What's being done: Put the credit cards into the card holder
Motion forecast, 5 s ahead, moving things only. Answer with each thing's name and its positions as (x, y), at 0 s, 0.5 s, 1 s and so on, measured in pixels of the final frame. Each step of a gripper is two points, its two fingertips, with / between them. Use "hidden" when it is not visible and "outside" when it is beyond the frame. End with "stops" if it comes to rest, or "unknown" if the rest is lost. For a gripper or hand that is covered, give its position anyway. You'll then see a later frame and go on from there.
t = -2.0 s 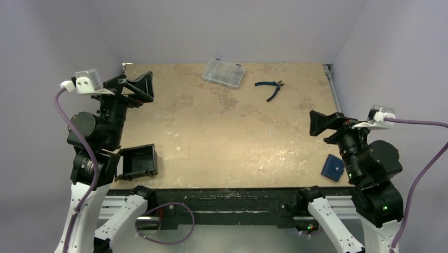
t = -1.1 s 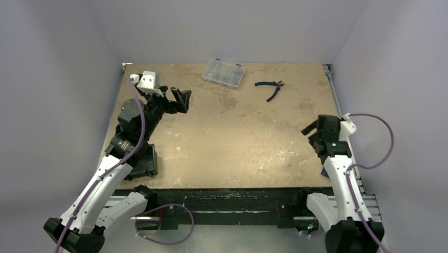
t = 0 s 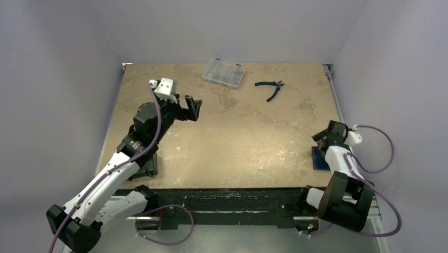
blue card holder: (321, 158) (268, 144) (251, 145) (241, 144) (236, 143) (232, 142) stops
robot's left gripper: (178, 94)/(201, 100) (178, 94)/(200, 99) (184, 97)/(205, 102) (203, 129)/(217, 130) (216, 148)/(227, 147) (222, 144)/(227, 143) (228, 141)/(229, 141) (227, 142)/(228, 142) (227, 142)/(227, 142) (224, 141)/(228, 140) (217, 138)/(233, 142)
robot's right gripper: (318, 141)/(328, 158) (246, 132)/(264, 138) (244, 139)/(262, 141) (228, 154)/(242, 153) (233, 147)/(243, 149) (237, 137)/(245, 138) (229, 138)/(237, 139) (232, 140)/(240, 140) (237, 138)/(237, 138) (244, 141)/(244, 141) (242, 142)/(242, 142)

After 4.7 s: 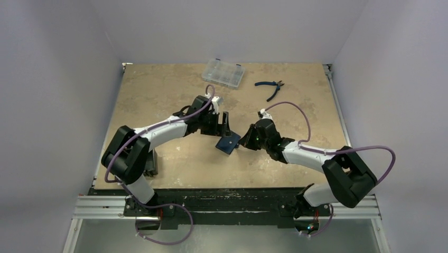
blue card holder: (228, 143) (230, 145) (231, 145) (233, 140) (234, 133) (234, 133) (236, 131) (231, 134) (227, 138) stops
robot's left gripper: (217, 134)/(231, 135) (216, 142)/(234, 147) (218, 144)/(236, 151) (210, 133)/(226, 137) (210, 128)/(228, 129) (216, 134)/(232, 133) (226, 134)/(233, 131) (227, 146)/(227, 146) (226, 144)/(226, 143) stops
robot's right gripper: (240, 141)/(240, 141) (243, 145)/(243, 145) (241, 145)/(241, 145) (243, 146)/(243, 146) (243, 150)/(243, 150) (245, 139)/(251, 140) (241, 135)/(247, 137) (236, 134)/(247, 134) (233, 140)/(246, 142) (232, 140)/(241, 143) (234, 144)/(236, 144)

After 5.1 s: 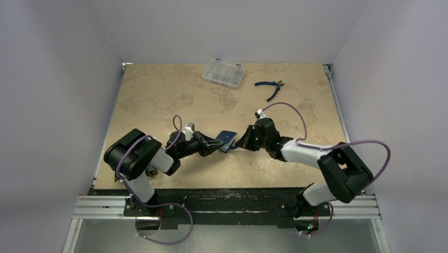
blue card holder: (225, 140) (235, 146) (240, 145) (242, 144) (246, 143) (245, 143) (240, 141) (237, 144) stops
robot's left gripper: (224, 143)/(224, 142) (220, 152)/(221, 145) (218, 138)/(228, 135) (224, 152)/(233, 150) (229, 152)/(237, 150) (232, 147)/(234, 147) (230, 144)/(231, 144) (226, 148)/(227, 148) (225, 149)/(228, 149) (225, 147)/(229, 147) (227, 145)/(229, 145)
robot's right gripper: (237, 144)/(237, 144) (246, 142)/(246, 142) (242, 133)/(242, 133) (251, 135)/(251, 135) (266, 145)/(266, 145) (265, 144)/(266, 145) (246, 132)/(258, 132) (228, 137)/(232, 138) (234, 150)/(236, 150) (238, 151)/(239, 151) (238, 151)/(239, 151)

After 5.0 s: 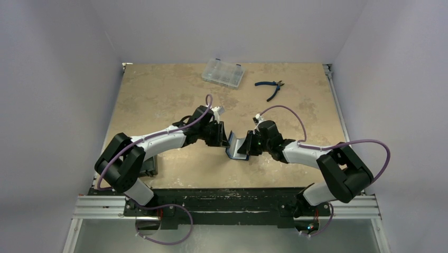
robot's right gripper: (238, 151)/(239, 151) (238, 150)/(242, 151) (238, 150)/(243, 151) (238, 148)/(248, 150) (236, 146)/(247, 147) (241, 146)/(247, 147) (247, 144)/(259, 145) (232, 142)/(243, 143) (233, 144)/(243, 145) stops

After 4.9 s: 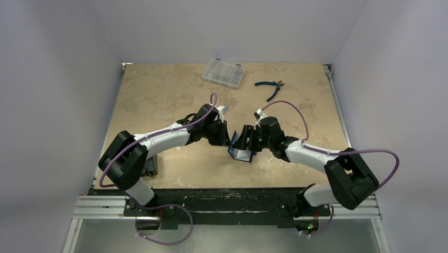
blue card holder: (241, 148) (241, 148) (240, 147) (240, 147) (239, 147) (239, 147) (239, 148) (239, 149) (239, 150) (235, 149) (231, 147)
robot's left gripper: (231, 145)/(232, 145) (231, 145)/(232, 145) (230, 145)/(231, 145) (230, 145)/(231, 145) (230, 145)/(231, 145) (230, 145)/(231, 145) (228, 146)/(229, 146) (225, 146)/(227, 146) (233, 137)/(236, 137) (236, 138)/(237, 138) (227, 140)/(228, 140)
robot's right gripper: (234, 145)/(243, 146) (233, 146)/(243, 147) (237, 147)/(246, 148) (248, 148)/(259, 149) (235, 146)/(246, 147) (232, 148)/(244, 148) (241, 149)/(252, 150) (242, 144)/(251, 145) (239, 148)/(244, 148) (229, 145)/(233, 145) (227, 147)/(228, 147)

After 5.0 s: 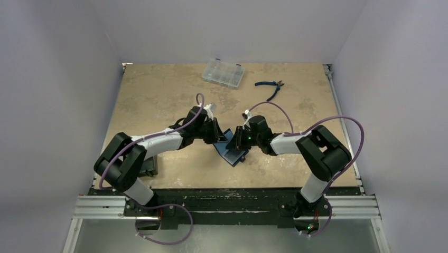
robot's left gripper: (227, 140)/(227, 140) (221, 143)/(221, 143) (221, 143)/(222, 143) (230, 140)/(230, 140) (221, 142)/(221, 142) (217, 134)/(222, 132) (210, 137)/(220, 134) (169, 126)/(187, 120) (133, 142)/(153, 130) (149, 154)/(166, 141) (159, 147)/(174, 135)
robot's right gripper: (227, 147)/(229, 147) (231, 153)/(234, 153) (232, 153)/(236, 153) (234, 154)/(236, 154) (234, 152)/(237, 152) (236, 148)/(241, 148) (237, 155)/(244, 154) (237, 153)/(245, 152) (234, 153)/(242, 150) stops

